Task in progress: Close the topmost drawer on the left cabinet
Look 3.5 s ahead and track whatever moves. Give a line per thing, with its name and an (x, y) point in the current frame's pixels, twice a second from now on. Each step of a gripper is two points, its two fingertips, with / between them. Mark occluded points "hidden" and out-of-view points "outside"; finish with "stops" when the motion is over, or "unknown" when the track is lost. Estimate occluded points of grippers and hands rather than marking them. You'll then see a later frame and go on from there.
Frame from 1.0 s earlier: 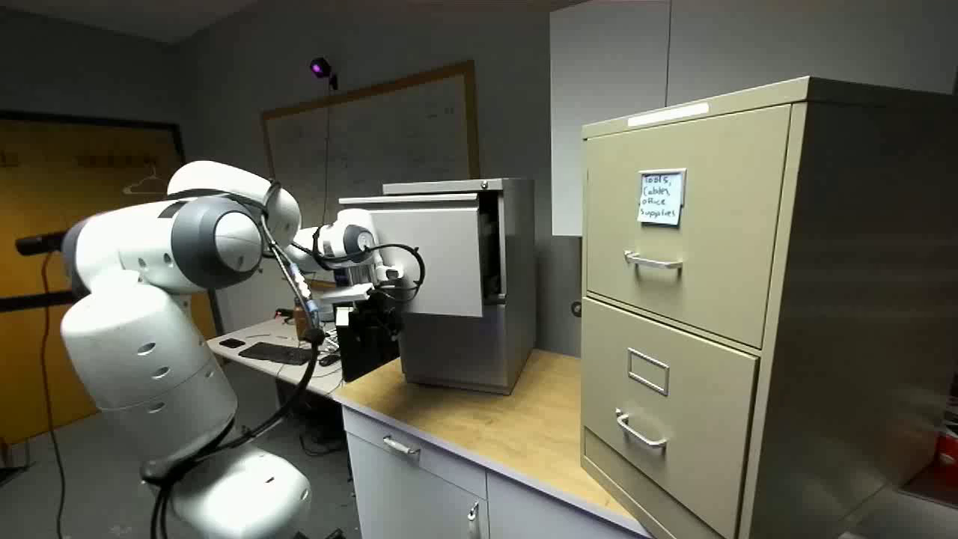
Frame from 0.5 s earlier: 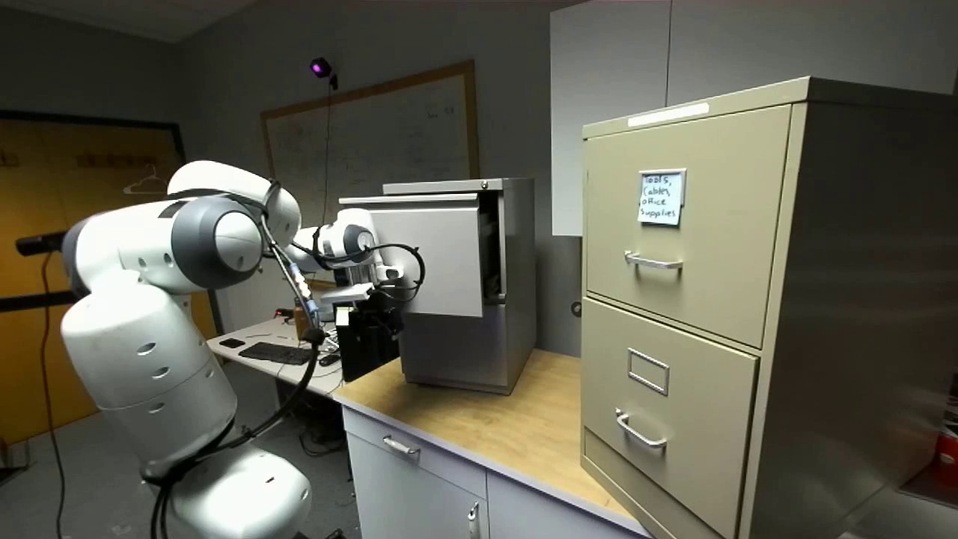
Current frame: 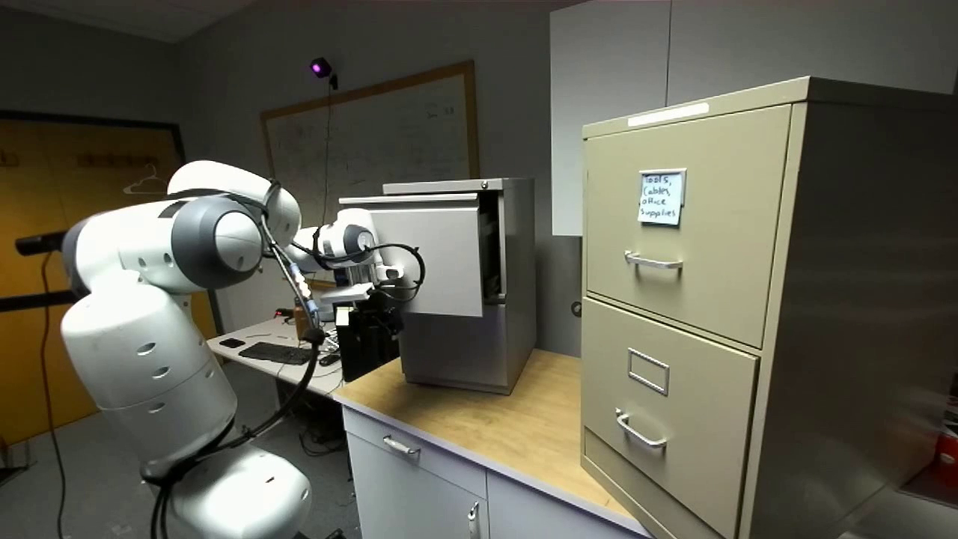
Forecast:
gray metal drawer: (425, 253) (425, 253) (425, 253) (425, 253) (426, 253) (432, 251) (439, 247) (447, 244)
black robot gripper: (371, 337)/(397, 337) (375, 333)/(400, 333) (384, 312)/(408, 312) (396, 282)/(409, 281) (405, 269)/(410, 266) (406, 261)/(410, 258) (404, 252)/(408, 249) (401, 243)/(406, 240)

